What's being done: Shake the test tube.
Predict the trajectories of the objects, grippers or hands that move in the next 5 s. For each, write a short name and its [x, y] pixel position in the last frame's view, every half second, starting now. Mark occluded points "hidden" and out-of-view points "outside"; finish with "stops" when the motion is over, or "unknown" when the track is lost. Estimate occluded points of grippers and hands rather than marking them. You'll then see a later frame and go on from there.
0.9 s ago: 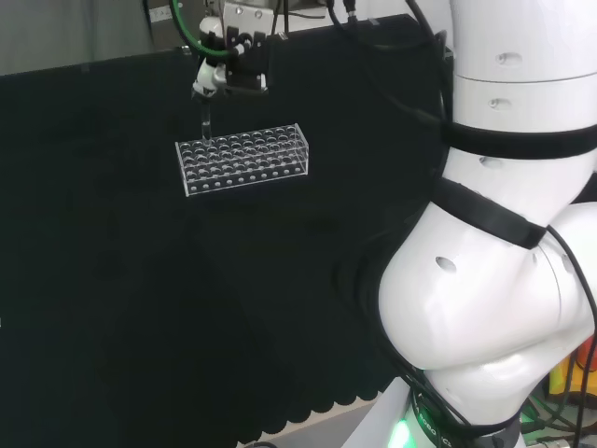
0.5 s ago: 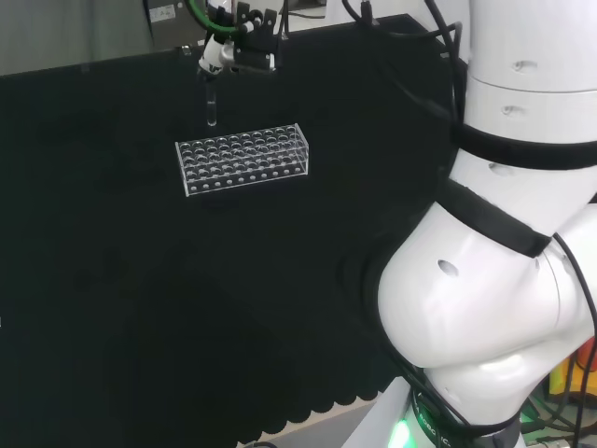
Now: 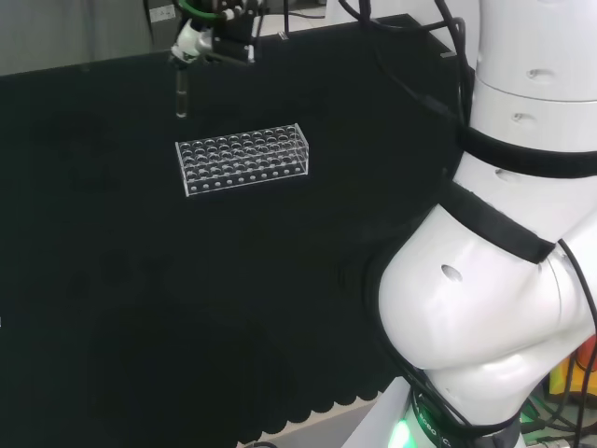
clear glass test tube: [182, 91] [171, 82] [206, 73] [300, 62] [321, 54] [289, 59] [222, 70] [171, 82] [224, 76] [260, 74] [274, 74]
robot's hand: [189, 61] [147, 46] [214, 43] [312, 32] [334, 25] [298, 29] [224, 39] [168, 49] [240, 44] [310, 44] [278, 45]

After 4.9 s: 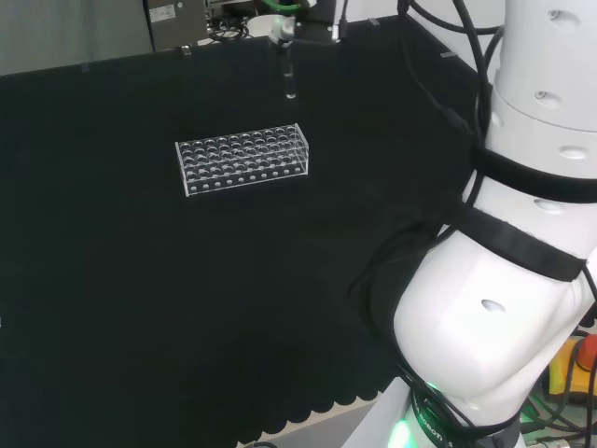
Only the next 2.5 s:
clear glass test tube: [288, 73] [216, 78] [153, 78] [207, 80] [251, 78] [285, 76]
robot's hand: [289, 44] [218, 47] [159, 44] [213, 49] [292, 48] [279, 48]

